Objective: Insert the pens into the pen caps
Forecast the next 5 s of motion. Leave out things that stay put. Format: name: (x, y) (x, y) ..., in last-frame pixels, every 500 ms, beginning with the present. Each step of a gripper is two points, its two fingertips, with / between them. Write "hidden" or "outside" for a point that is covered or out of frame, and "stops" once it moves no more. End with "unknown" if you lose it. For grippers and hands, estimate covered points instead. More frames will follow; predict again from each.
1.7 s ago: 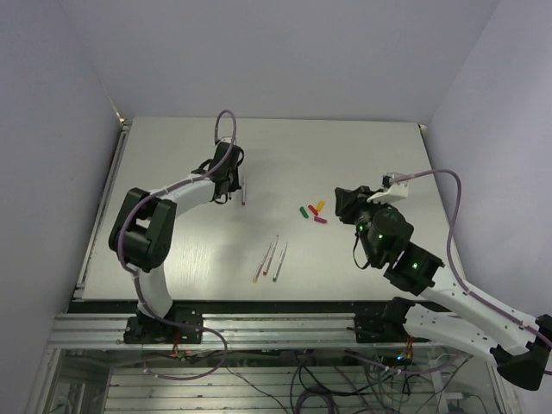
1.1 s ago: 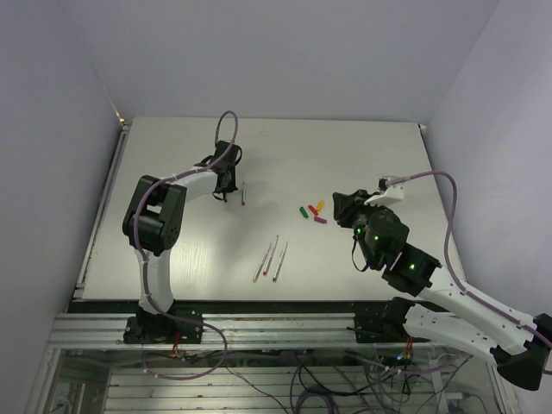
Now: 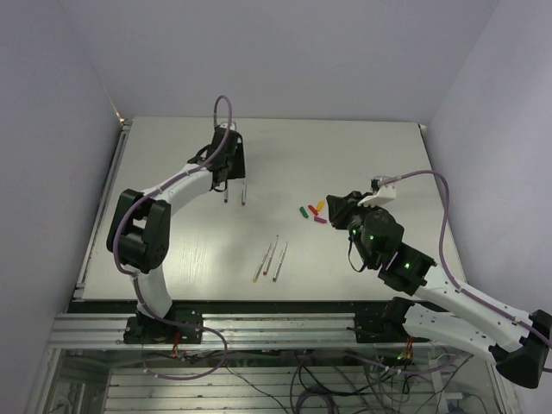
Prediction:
white pen with magenta end: (244, 190) (244, 190) (243, 189) (242, 189) (246, 189) (253, 191) (260, 218) (261, 226) (262, 231) stops
robot's left gripper: (227, 173)/(242, 172) (239, 187)/(254, 189) (239, 194)/(253, 195) (245, 193)/(245, 193) (246, 197)/(246, 197) (256, 196)/(256, 196) (260, 223)/(260, 223) (261, 233)/(261, 233) stops
robot's right gripper: (329, 195)/(333, 196) (329, 198)/(332, 198) (328, 198)/(331, 199) (328, 200)/(331, 201) (328, 207)/(332, 208) (334, 208)/(338, 209) (326, 217)/(331, 216) (321, 215)/(329, 212) (316, 219)/(325, 216) (315, 220)/(322, 216) (317, 218)/(318, 217)

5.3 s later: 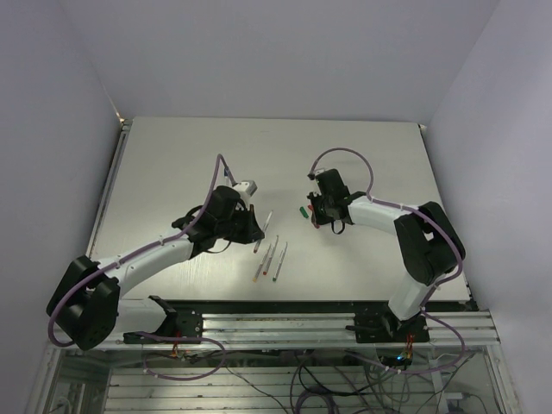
white pen with magenta end: (264, 232) (264, 223) (288, 223) (291, 220) (293, 217) stops
magenta pen cap: (316, 223) (306, 199) (295, 194) (303, 184) (310, 174) (303, 176) (300, 178) stops
robot's left gripper: (263, 236)/(263, 236) (264, 229)/(264, 229) (288, 227)/(288, 227) (294, 224)/(294, 224) (293, 223)/(293, 223) stops
robot's right gripper: (314, 220)/(315, 220) (305, 199)/(306, 199) (296, 189)/(297, 189) (314, 168)/(315, 167) (312, 170)/(313, 169) (306, 171)/(307, 170) (302, 174)/(302, 173) stops

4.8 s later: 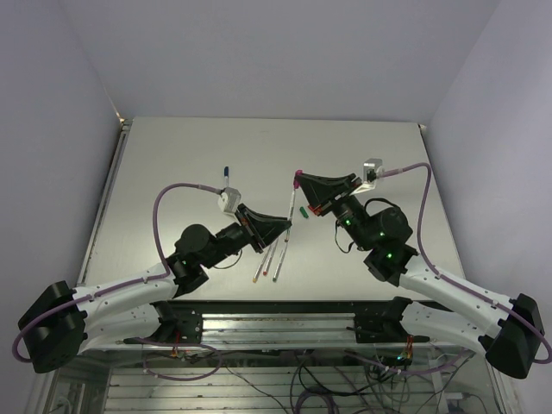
white pen with magenta end: (291, 215) (290, 216) (290, 216) (289, 216) (288, 215) (289, 215) (286, 215) (279, 212) (264, 204) (246, 174) (243, 180)
magenta pen cap: (298, 179) (298, 179) (297, 182) (294, 185) (291, 190) (289, 193) (287, 193) (284, 188) (267, 181) (247, 156) hidden
robot's left gripper: (290, 222)/(290, 222) (290, 223)/(290, 223) (290, 223)/(290, 223) (288, 221)/(288, 221) (287, 218)/(287, 218) (289, 217)/(289, 217) (285, 216)/(285, 216) (278, 212)/(278, 212) (265, 210)/(265, 210) (246, 179)/(246, 179) (244, 189)/(244, 189)
robot's right gripper: (299, 174)/(300, 174) (300, 174)/(301, 173) (299, 177)/(300, 177) (295, 180)/(295, 180) (290, 187)/(291, 187) (290, 190)/(291, 190) (287, 193)/(288, 193) (288, 185)/(291, 185) (316, 173)/(329, 172) (329, 183)/(339, 184) (330, 194)/(337, 195)

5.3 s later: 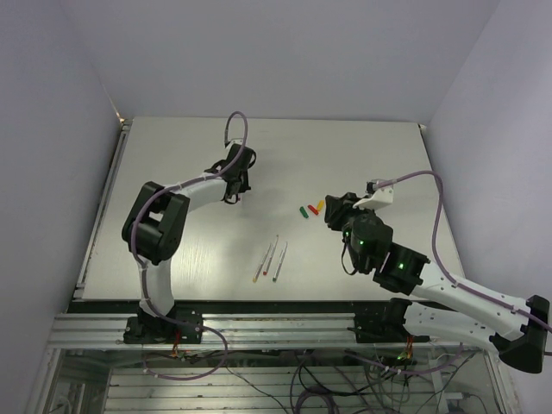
robot's left gripper: (240, 186)/(240, 186) (237, 186)/(237, 186) (235, 187)/(237, 187) (235, 181)/(239, 181) (235, 187)/(239, 187) (246, 231)/(253, 233) (248, 251)/(258, 254) (252, 260)/(261, 264) (254, 263)/(262, 267) (254, 264)/(263, 268) (259, 263)/(261, 264)
robot's right gripper: (328, 195)/(335, 197) (327, 197)/(331, 198) (323, 200)/(326, 200) (322, 199)/(326, 199) (332, 188)/(341, 190) (339, 191)/(346, 193) (339, 199)/(345, 201) (338, 202)/(343, 204) stops

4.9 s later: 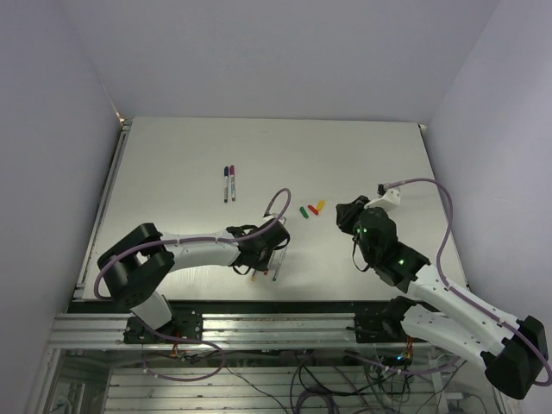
white pen with yellow end: (261, 262) (260, 258) (256, 251) (247, 253) (244, 256) (243, 257) (244, 257) (248, 254) (265, 240) (286, 224) (304, 212)
yellow pen cap: (320, 205) (320, 205) (320, 205) (320, 205) (320, 205) (320, 205) (321, 206) (325, 205) (332, 184) (330, 177) (326, 168)
robot's left gripper: (258, 263)/(262, 265) (259, 262)/(259, 262) (258, 248)/(258, 248) (248, 253)/(248, 253) (243, 257)/(243, 257) (243, 257)/(243, 257) (244, 257)/(244, 257) (247, 256)/(247, 256) (265, 241)/(265, 241) (291, 229)/(291, 229) (305, 215)/(305, 215)
robot's right gripper: (339, 204)/(342, 206) (340, 205)/(343, 206) (340, 196)/(345, 198) (323, 198)/(332, 200) (318, 200)/(327, 203) (319, 202)/(326, 204) (319, 202)/(323, 203) (328, 206)/(329, 206) (334, 176)/(335, 177) (332, 167)/(333, 167) (328, 161)/(329, 160)

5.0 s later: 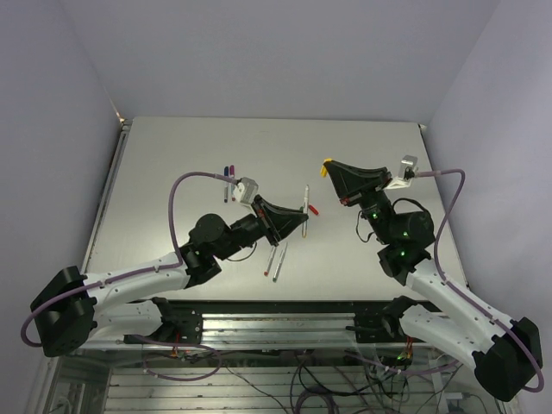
white pen with yellow end: (305, 211) (307, 212) (308, 213) (309, 214) (308, 213) (308, 213) (307, 212) (303, 211) (298, 210) (294, 209) (291, 209)
yellow pen cap: (325, 167) (320, 171) (315, 176) (314, 177) (313, 178) (311, 180) (309, 182) (305, 188) (299, 189) (296, 189) (292, 189)
robot's left gripper: (306, 215)/(306, 215) (309, 217)/(309, 217) (310, 217)/(310, 217) (309, 218)/(309, 218) (309, 218)/(309, 218) (308, 217)/(308, 217) (307, 216)/(307, 216) (304, 214)/(304, 214) (298, 212)/(298, 212) (295, 210)/(295, 210) (289, 209)/(289, 209)
robot's right gripper: (328, 161)/(328, 160) (317, 167)/(318, 166) (314, 170)/(315, 169) (315, 170)/(316, 169) (315, 171)/(315, 171) (314, 172)/(315, 171) (311, 175)/(312, 174) (305, 182)/(305, 181) (300, 183)/(300, 183) (294, 185)/(295, 185) (292, 185)/(293, 185)

